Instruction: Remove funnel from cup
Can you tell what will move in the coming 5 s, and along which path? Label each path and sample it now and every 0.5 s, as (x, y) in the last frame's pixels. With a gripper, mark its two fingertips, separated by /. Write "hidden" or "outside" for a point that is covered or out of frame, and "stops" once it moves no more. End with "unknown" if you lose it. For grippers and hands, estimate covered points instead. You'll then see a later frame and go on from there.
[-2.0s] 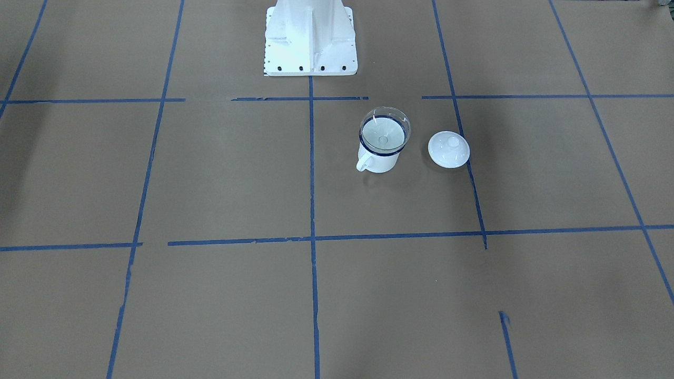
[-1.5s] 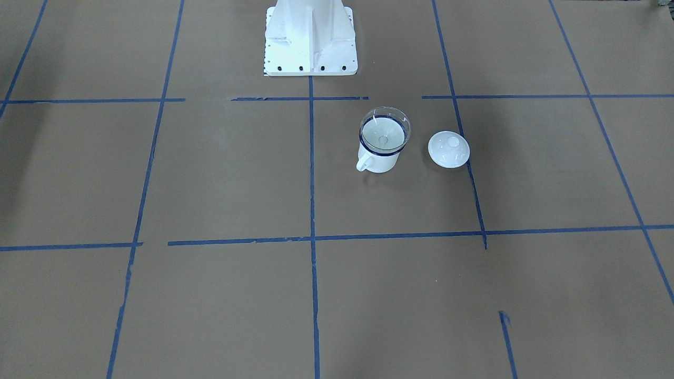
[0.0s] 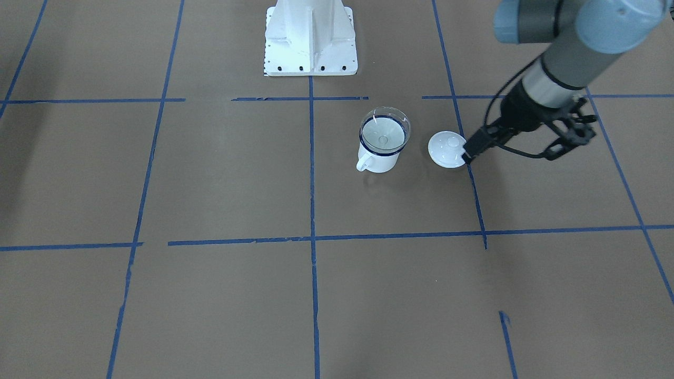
clear plastic funnel: (384, 133) (384, 133) (384, 133) (385, 132) (385, 129) (386, 126) (399, 146) (423, 191) (449, 275) (462, 310) (452, 311)
robot's left gripper: (497, 145)/(466, 161) (414, 123)/(384, 143) (390, 132)/(363, 151) (383, 133)/(360, 149) (376, 138)/(365, 146) (365, 137)/(365, 138) (374, 128)/(373, 129) (409, 184)/(408, 184) (441, 289)/(440, 290) (459, 321)/(459, 322) (445, 313)/(445, 315)

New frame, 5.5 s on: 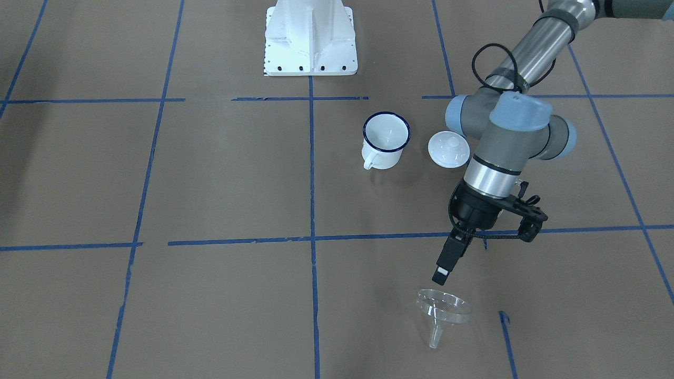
robot's left gripper: (448, 269)/(437, 286) (478, 187)/(456, 203) (472, 140)/(447, 154) (455, 126)/(432, 138) (456, 127)/(434, 139) (458, 130)/(438, 141) (462, 135)/(442, 145) (464, 140)/(447, 149) (458, 145)/(447, 151) (458, 146)/(449, 151) (466, 147)/(456, 153)

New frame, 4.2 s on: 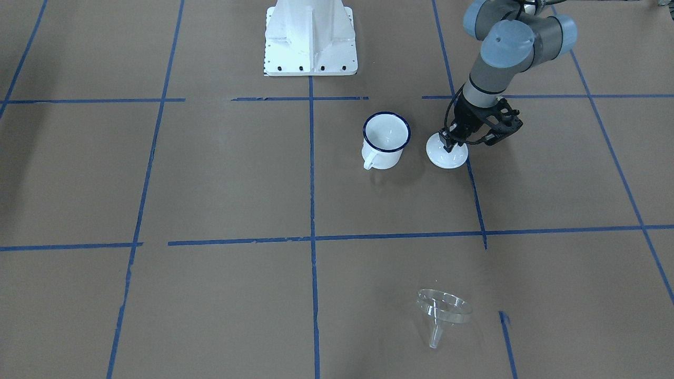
white round lid: (447, 151) (453, 153) (441, 150) (420, 144) (401, 138) (388, 134) stops
robot's left gripper: (457, 146)/(447, 151) (465, 146)/(455, 152) (456, 143)/(446, 151) (418, 137)/(408, 144) (401, 130)/(391, 138) (398, 126)/(389, 134) (398, 122)/(388, 131) (395, 120)/(386, 128) (398, 117)/(384, 130) (417, 120)/(396, 137) (499, 136)/(464, 150)

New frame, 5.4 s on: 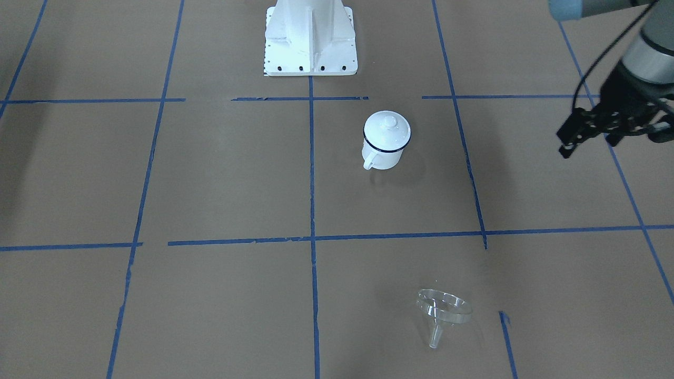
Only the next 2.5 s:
robot's left gripper: (603, 145)/(559, 155) outside outside stops

